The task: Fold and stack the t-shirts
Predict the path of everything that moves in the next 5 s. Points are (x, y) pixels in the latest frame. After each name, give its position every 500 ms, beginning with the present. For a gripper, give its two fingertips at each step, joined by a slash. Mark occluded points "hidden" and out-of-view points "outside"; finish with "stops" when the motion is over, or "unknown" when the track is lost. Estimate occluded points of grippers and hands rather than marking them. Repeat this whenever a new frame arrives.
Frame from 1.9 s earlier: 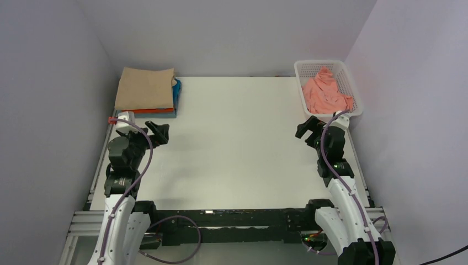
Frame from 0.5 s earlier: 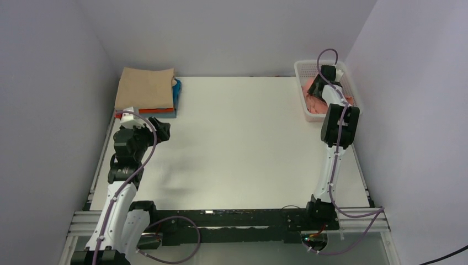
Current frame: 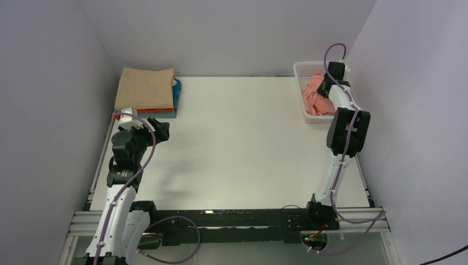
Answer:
salmon pink t-shirt: (322, 95) (319, 56) (253, 82) (237, 138) (240, 142) (241, 143) (241, 143) (236, 135) (223, 136) (210, 137) (217, 160)
robot's left gripper: (148, 127)/(167, 123) (151, 127)/(169, 123) (151, 131)/(170, 126) (158, 136)/(174, 129) (181, 152)/(197, 145) (201, 143)/(204, 142) (204, 143)/(204, 143) (191, 127)/(191, 127) (155, 90)/(155, 90) (78, 89)/(78, 89) (122, 60)/(122, 60)
robot's right gripper: (323, 93)/(323, 94) (329, 40)/(330, 40) (260, 49)/(261, 49) (263, 112)/(272, 117) (264, 120)/(284, 120) (233, 126)/(245, 121) (239, 124)/(240, 124) (270, 99)/(271, 99) (302, 72)/(303, 72) (363, 77)/(363, 77) (340, 69)/(341, 69)

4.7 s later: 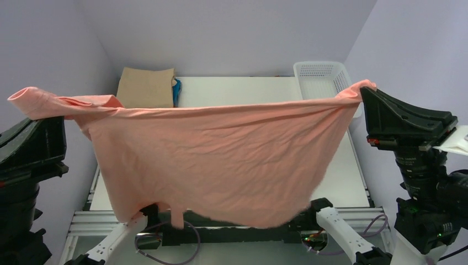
salmon pink t-shirt: (214, 158) (220, 162) (225, 165) (223, 164) (224, 162) (229, 158) (233, 155) (233, 155) (233, 151) (233, 142) (233, 141)
robot's left gripper: (61, 94)/(61, 94) (182, 71)/(182, 71) (195, 101)/(212, 101) (186, 112)/(204, 111) (193, 128)/(211, 125) (202, 119)/(219, 117) (186, 86)/(202, 82) (195, 117)/(212, 114) (193, 106)/(209, 100) (196, 93)/(209, 86) (197, 93)/(213, 89)
robot's right gripper: (365, 82)/(365, 81) (305, 84)/(305, 85) (282, 104)/(297, 107) (261, 111)/(280, 113) (259, 128)/(277, 133) (270, 119)/(287, 126) (272, 124)/(290, 129) (270, 125)/(288, 130) (269, 114)/(286, 119) (270, 103)/(287, 107) (272, 102)/(291, 106)

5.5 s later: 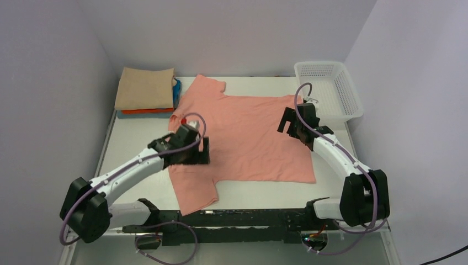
salmon pink t-shirt: (233, 141) (233, 141) (233, 141) (233, 140) (233, 139) (233, 137) (234, 134) (234, 127) (234, 123) stops
robot's left gripper: (187, 163)/(208, 162) (182, 204)/(200, 204) (187, 207)/(190, 207) (194, 201)/(194, 201) (197, 195)/(197, 195) (195, 186)/(195, 186) (197, 160)/(197, 160) (194, 134)/(194, 134) (196, 118)/(196, 118) (193, 111)/(197, 111) (188, 115)/(206, 112)
robot's right gripper: (281, 127)/(300, 133) (283, 125)/(303, 132) (297, 129)/(315, 140) (305, 161)/(320, 178) (304, 170)/(315, 187) (306, 175)/(306, 175) (304, 158)/(304, 158) (306, 139)/(306, 139) (306, 133)/(307, 133) (303, 126)/(306, 129) (288, 119)/(303, 128)

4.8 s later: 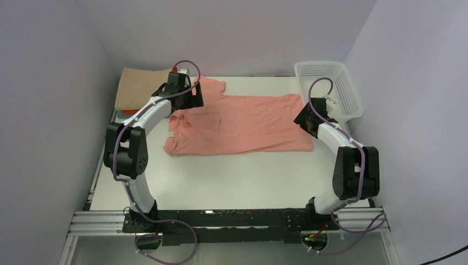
salmon pink t-shirt: (234, 122) (234, 122) (233, 132) (230, 156) (229, 160) stops
robot's left gripper: (185, 106)/(203, 103) (195, 134)/(212, 130) (189, 149)/(205, 144) (181, 176)/(198, 169) (177, 154)/(196, 148) (180, 98)/(199, 94) (184, 103)/(201, 101) (187, 109)/(199, 108) (194, 111)/(194, 111) stops
robot's right gripper: (298, 121)/(308, 129) (268, 129)/(285, 135) (269, 143)/(286, 149) (268, 167)/(285, 175) (272, 143)/(290, 151) (273, 122)/(291, 129) (271, 127)/(291, 134) (271, 127)/(291, 133) (276, 123)/(295, 130) (276, 116)/(293, 121) (286, 123)/(293, 125)

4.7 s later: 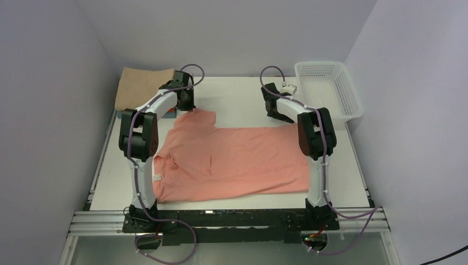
salmon pink t-shirt: (229, 160) (229, 160) (229, 161) (230, 164) (232, 169) (232, 172) stops
robot's left gripper: (192, 110)/(192, 110) (192, 111)/(192, 111) (194, 114)/(194, 114) (194, 133)/(194, 133) (187, 150)/(187, 150) (180, 158)/(180, 158) (177, 178)/(182, 176) (171, 169)/(189, 161) (195, 166)/(213, 164) (202, 176)/(220, 177) (207, 191)/(223, 196)
robot's right gripper: (279, 117)/(294, 121) (291, 125)/(293, 126) (290, 122)/(290, 122) (290, 131)/(290, 131) (295, 137)/(296, 137) (300, 137)/(300, 137) (300, 146)/(301, 146) (297, 147)/(318, 154) (275, 142)/(296, 147) stops

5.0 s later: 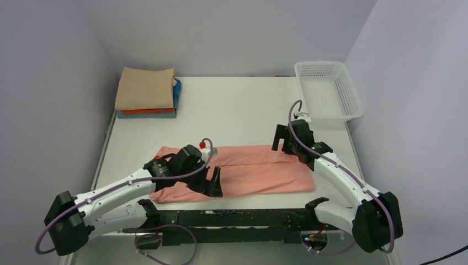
salmon pink t-shirt: (232, 173) (231, 170) (228, 167) (225, 164) (226, 162) (235, 156) (244, 150) (244, 143) (239, 139) stops
robot's left gripper: (206, 188)/(222, 194) (189, 161)/(207, 156) (185, 155)/(200, 147) (184, 149)/(200, 141) (182, 149)/(197, 140) (183, 149)/(197, 140) (203, 128)/(216, 120) (235, 98)/(243, 87) (243, 92)/(250, 81) (240, 91)/(252, 87) (211, 182)/(228, 186)
robot's right gripper: (274, 144)/(295, 147) (267, 145)/(286, 149) (306, 142)/(325, 154) (291, 149)/(305, 153) (308, 151)/(317, 157) (301, 143)/(312, 153) (266, 150)/(281, 154) (241, 168)/(256, 168) (238, 165)/(255, 165) (261, 148)/(278, 153) (263, 170)/(279, 174)

